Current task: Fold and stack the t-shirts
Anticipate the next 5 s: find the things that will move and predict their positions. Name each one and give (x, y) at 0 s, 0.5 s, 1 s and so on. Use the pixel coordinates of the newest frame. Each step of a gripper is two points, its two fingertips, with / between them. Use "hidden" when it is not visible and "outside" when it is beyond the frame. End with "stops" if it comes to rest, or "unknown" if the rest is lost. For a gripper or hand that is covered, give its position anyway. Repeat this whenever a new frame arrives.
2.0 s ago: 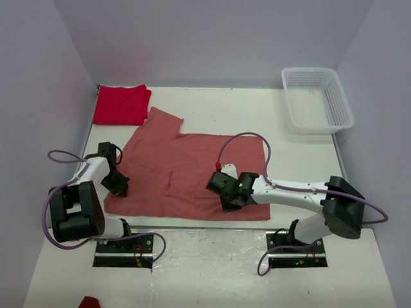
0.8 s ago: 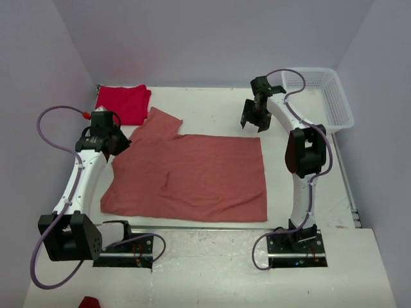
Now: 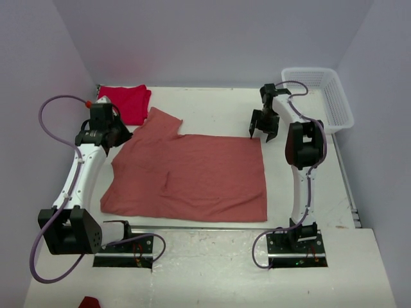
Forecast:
robot's left gripper: (130, 136)/(130, 136) (130, 128)/(130, 128) (130, 125)/(130, 125) (132, 128)/(132, 128) (135, 129)/(135, 129) (137, 131)/(137, 131) (138, 134)/(138, 134) (139, 134)/(139, 134) (139, 133)/(139, 133) (139, 133)/(139, 133) (140, 138)/(140, 138)
robot's right gripper: (252, 138)/(266, 141) (250, 140)/(261, 143) (250, 141)/(260, 144) (254, 138)/(258, 139) (251, 139)/(260, 141) (253, 141)/(266, 142) (257, 138)/(273, 137) (248, 139)/(262, 138) (244, 136)/(259, 135) (247, 140)/(262, 137) (247, 132)/(261, 127)

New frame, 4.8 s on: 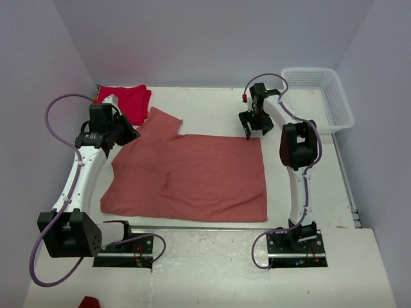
robot's left gripper: (139, 134)/(139, 134) (140, 138)/(140, 138) (141, 139)/(141, 139) (141, 139)/(141, 139) (141, 139)/(141, 139) (141, 139)/(141, 139) (141, 139)/(141, 139) (141, 144)/(141, 144) (143, 145)/(144, 145) (145, 121)/(151, 119) (149, 111)/(155, 110)
robot's right gripper: (248, 139)/(263, 135) (244, 123)/(258, 117) (245, 136)/(260, 133) (248, 146)/(263, 144) (248, 142)/(255, 141) (248, 144)/(259, 143) (253, 147)/(253, 147) (253, 151)/(253, 151) (249, 146)/(249, 146) (248, 144)/(248, 144) (245, 145)/(245, 145)

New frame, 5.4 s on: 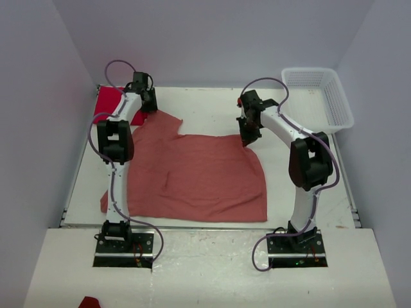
salmon pink t-shirt: (185, 173) (185, 173) (185, 171) (186, 160) (186, 165) (186, 170) (186, 175) (186, 178) stops
robot's left gripper: (150, 111)/(156, 111) (154, 111)/(154, 111) (150, 99)/(150, 99) (145, 87)/(145, 87) (135, 108)/(135, 108) (127, 118)/(127, 118) (124, 132)/(124, 132) (123, 141)/(123, 141) (106, 151)/(115, 146) (133, 144)/(133, 143) (142, 158)/(142, 158)
robot's right gripper: (244, 145)/(244, 145) (244, 144)/(244, 144) (248, 138)/(248, 138) (253, 132)/(253, 132) (255, 142)/(255, 142) (257, 147)/(257, 147) (254, 154)/(254, 154) (255, 160)/(255, 160) (240, 155)/(262, 155) (243, 145)/(243, 145) (234, 156)/(251, 156)

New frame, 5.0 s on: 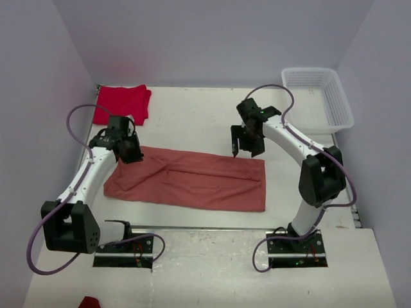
robot's left gripper: (142, 159)/(142, 159) (141, 163)/(141, 163) (141, 163)/(141, 163) (142, 162)/(142, 162) (142, 162)/(142, 162) (142, 162)/(142, 162) (142, 162)/(142, 162) (140, 166)/(140, 166) (139, 167)/(139, 167) (138, 172)/(138, 172) (126, 178)/(132, 174)
robot's right gripper: (235, 156)/(251, 156) (241, 166)/(257, 166) (243, 170)/(259, 170) (248, 168)/(261, 168) (244, 169)/(260, 170) (248, 173)/(254, 173) (253, 171)/(253, 171) (253, 167)/(254, 167) (254, 162)/(255, 162) (253, 161)/(253, 161) (250, 162)/(250, 162)

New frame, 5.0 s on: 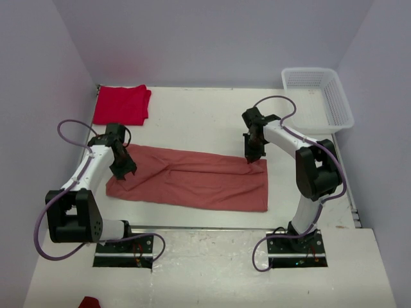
salmon pink t-shirt: (187, 178) (187, 178) (187, 178) (187, 178) (188, 177) (188, 170) (189, 164) (189, 162) stops
robot's left gripper: (126, 178)/(132, 174) (118, 182)/(125, 177) (120, 182)/(124, 179) (120, 176)/(120, 176) (114, 147)/(114, 147) (120, 125)/(120, 125) (123, 109)/(123, 109) (127, 97)/(127, 97) (133, 94)/(133, 94) (132, 95)/(132, 95) (137, 95)/(137, 95)
robot's right gripper: (250, 162)/(250, 162) (248, 163)/(248, 163) (248, 163)/(248, 163) (249, 163)/(249, 163) (253, 152)/(253, 152) (257, 138)/(257, 138) (259, 133)/(259, 133) (260, 133)/(260, 133) (262, 133)/(262, 133) (262, 129)/(262, 129) (260, 128)/(260, 128)

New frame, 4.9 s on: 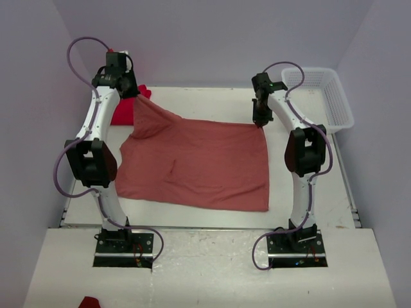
salmon pink t-shirt: (191, 160) (190, 167) (189, 174) (189, 177) stops
robot's left gripper: (136, 95)/(136, 95) (129, 109)/(129, 109) (122, 133)/(122, 133) (118, 143)/(118, 143) (117, 150)/(117, 150) (109, 154)/(110, 154) (115, 158)/(118, 156) (133, 154)/(133, 154) (139, 161)/(139, 161) stops
robot's right gripper: (260, 127)/(260, 127) (263, 140)/(263, 140) (261, 157)/(261, 157) (261, 166)/(261, 166) (261, 173)/(261, 173) (255, 172)/(268, 173) (247, 157)/(256, 157) (240, 156)/(240, 156) (237, 160)/(237, 160) (240, 172)/(240, 172) (241, 190)/(241, 190)

